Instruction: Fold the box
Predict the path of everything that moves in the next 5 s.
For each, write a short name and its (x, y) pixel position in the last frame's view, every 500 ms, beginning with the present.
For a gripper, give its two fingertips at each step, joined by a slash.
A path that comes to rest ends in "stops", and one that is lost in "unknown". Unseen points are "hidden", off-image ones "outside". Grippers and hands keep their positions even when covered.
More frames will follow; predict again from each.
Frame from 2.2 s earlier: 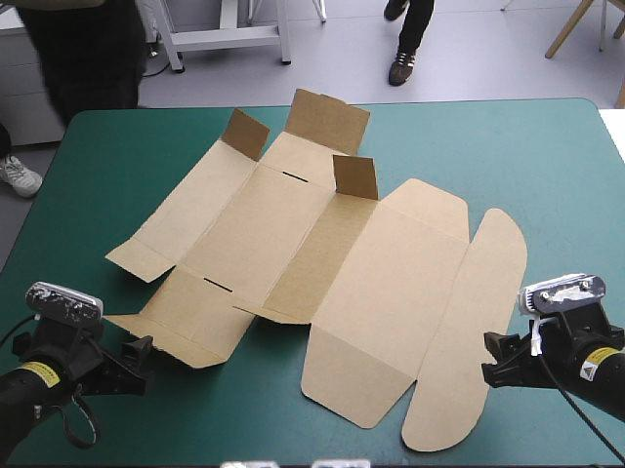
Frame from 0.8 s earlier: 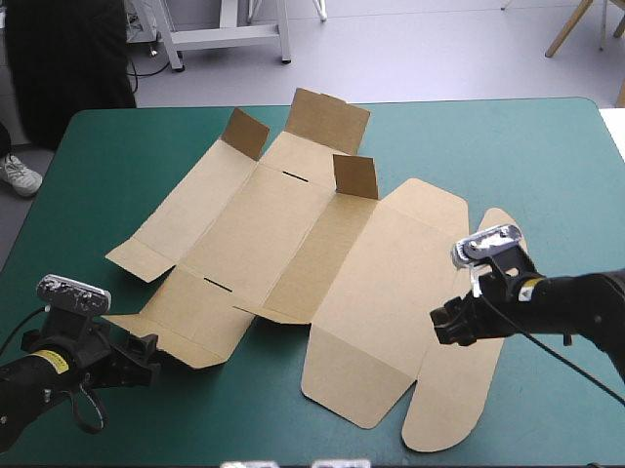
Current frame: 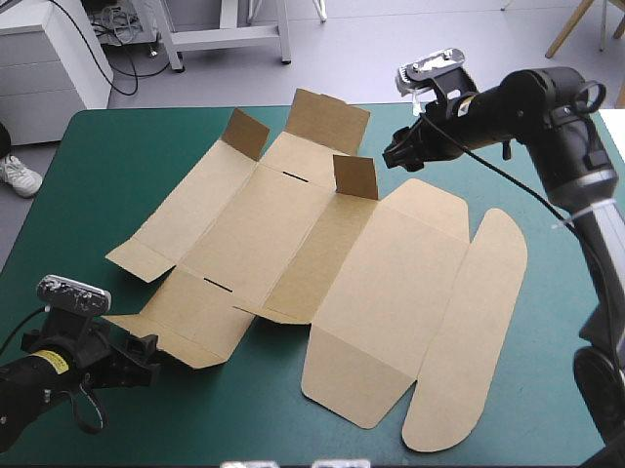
brown cardboard box: (329, 269) (329, 269) (329, 269) (329, 269) (327, 269) (322, 273) (317, 272) (310, 265) (302, 286) (302, 294) (304, 297)
left gripper: (154, 339)/(159, 369) (154, 339)/(159, 369) (154, 340)/(159, 369) (154, 341)/(158, 370) (153, 342)/(158, 371) (148, 340)/(153, 370) (143, 338)/(148, 369) (142, 339)/(147, 370) (140, 340)/(144, 372) stops
right gripper: (395, 141)/(407, 167) (369, 138)/(381, 160) (355, 156)/(368, 176) (355, 169)/(362, 180) (355, 175)/(359, 181) (346, 178)/(349, 183) (334, 171)/(336, 176) (320, 157)/(322, 162) (302, 180)/(304, 185) (298, 186)/(300, 192) (309, 177)/(312, 188)

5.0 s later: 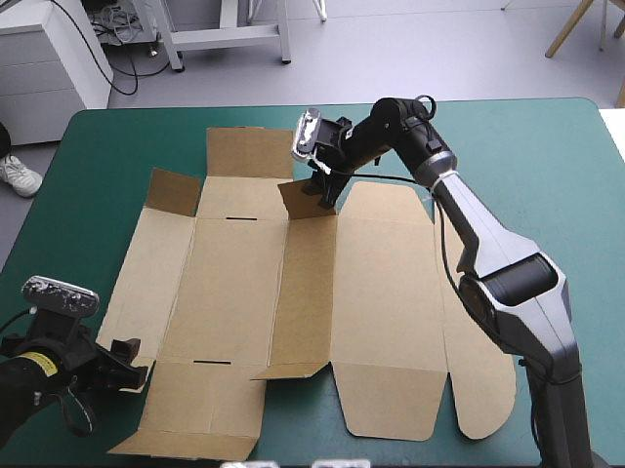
brown cardboard box: (304, 297) (304, 297) (304, 297) (304, 297) (304, 297) (306, 297) (320, 294) (324, 293) (328, 292) (332, 299) (330, 307)
left gripper: (136, 343)/(142, 373) (137, 311)/(142, 338) (127, 274)/(132, 301) (87, 261)/(88, 291) (108, 267)/(112, 296) (131, 292)/(148, 304) (170, 300)/(179, 303) (174, 301)/(181, 303) (176, 288)/(182, 290) (188, 258)/(192, 261) (217, 225)/(220, 229)
right gripper: (303, 183)/(306, 193) (362, 120)/(373, 143) (466, 156)/(476, 181) (484, 196)/(492, 218) (474, 206)/(481, 226) (474, 206)/(481, 226) (474, 206)/(481, 226) (474, 206)/(482, 227) (479, 209)/(486, 229) (487, 215)/(495, 234) (494, 216)/(501, 236)

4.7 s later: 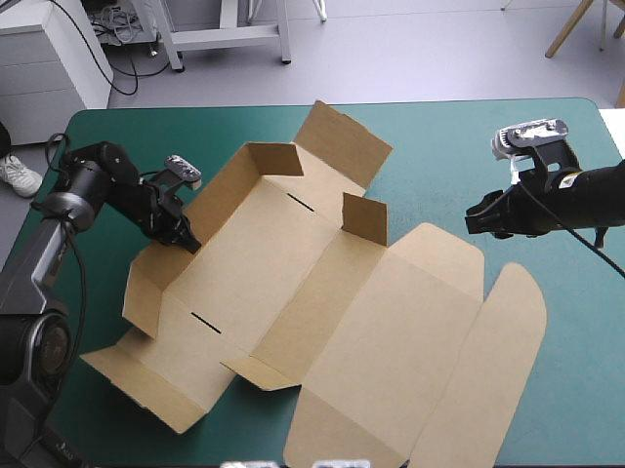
brown cardboard box: (330, 308) (330, 307) (332, 310) (340, 314) (348, 320) (356, 327) (352, 319) (347, 311) (341, 304) (340, 304) (336, 304)
left gripper: (194, 247)/(198, 250) (231, 212)/(234, 217) (266, 210)/(268, 215) (285, 207)/(286, 212) (301, 211)/(301, 216) (306, 226)/(306, 231) (304, 208)/(304, 213) (301, 192)/(301, 196) (298, 184)/(298, 189) stops
right gripper: (489, 216)/(497, 236) (498, 216)/(505, 236) (534, 210)/(541, 228) (552, 194)/(557, 213) (560, 181)/(565, 201) (548, 168)/(553, 187) (528, 145)/(532, 163) (511, 128)/(515, 144) (495, 130)/(498, 143) (474, 150)/(474, 158) (466, 171)/(466, 178)

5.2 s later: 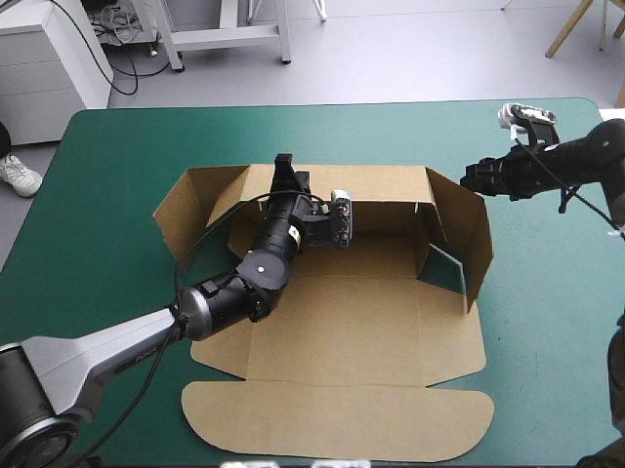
left gripper: (299, 182)/(299, 187) (299, 182)/(299, 187) (299, 182)/(299, 187) (299, 182)/(299, 187) (301, 181)/(301, 186) (304, 181)/(304, 185) (309, 181)/(309, 186) (317, 182)/(318, 193) (330, 182)/(337, 213) (245, 143)/(284, 180) (124, 148)/(147, 172)
right gripper: (462, 179)/(463, 186) (443, 216)/(445, 223) (413, 245)/(416, 251) (403, 247)/(407, 254) (402, 242)/(405, 249) (402, 235)/(405, 241) (402, 227)/(408, 232) (403, 221)/(410, 225) (404, 219)/(412, 223) (404, 217)/(412, 221) (409, 216)/(417, 220)

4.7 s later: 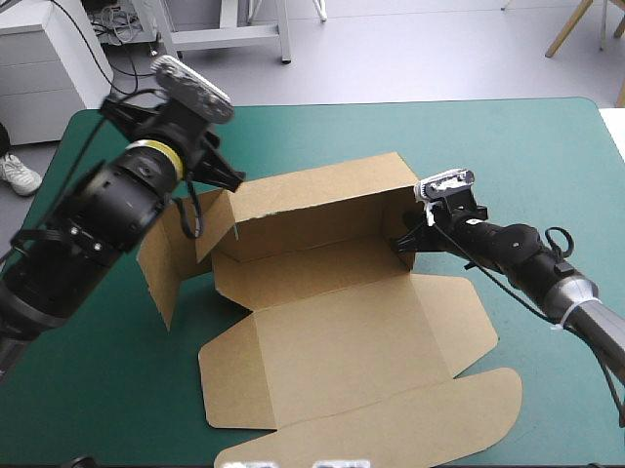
brown cardboard box: (329, 311) (336, 309) (349, 309) (361, 309) (367, 314) (372, 317) (376, 313) (375, 306) stops
left gripper: (180, 119)/(219, 148) (75, 172)/(86, 192) (84, 197)/(90, 210) (94, 216)/(97, 224) (97, 215)/(100, 223) stops
right gripper: (404, 217)/(412, 221) (413, 215)/(421, 218) (429, 208)/(437, 212) (443, 204)/(451, 207) (448, 211)/(456, 213) (449, 215)/(458, 216) (438, 205)/(446, 206) (431, 190)/(442, 191) (429, 183)/(446, 184) (425, 187)/(448, 187) (419, 193)/(445, 192)

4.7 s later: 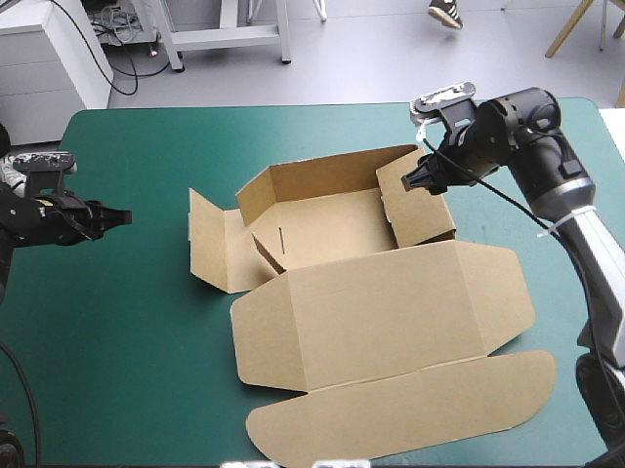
brown cardboard box: (374, 303) (374, 303) (374, 303) (373, 304) (379, 295) (394, 254) (382, 240) (381, 240) (379, 240) (387, 241) (391, 241)
left gripper: (102, 214)/(104, 222) (102, 215)/(105, 223) (102, 215)/(105, 223) (103, 215)/(106, 223) (102, 214)/(105, 222) (108, 212)/(110, 219) (145, 209)/(146, 215) (201, 186)/(201, 191) (254, 162)/(254, 167) (264, 142)/(264, 148) (274, 126)/(274, 132)
right gripper: (422, 189)/(447, 189) (417, 195)/(443, 194) (411, 201)/(439, 198) (418, 201)/(434, 199) (437, 187)/(445, 187) (482, 146)/(490, 146) (494, 131)/(503, 132) (486, 132)/(495, 133) (479, 133)/(487, 134) stops

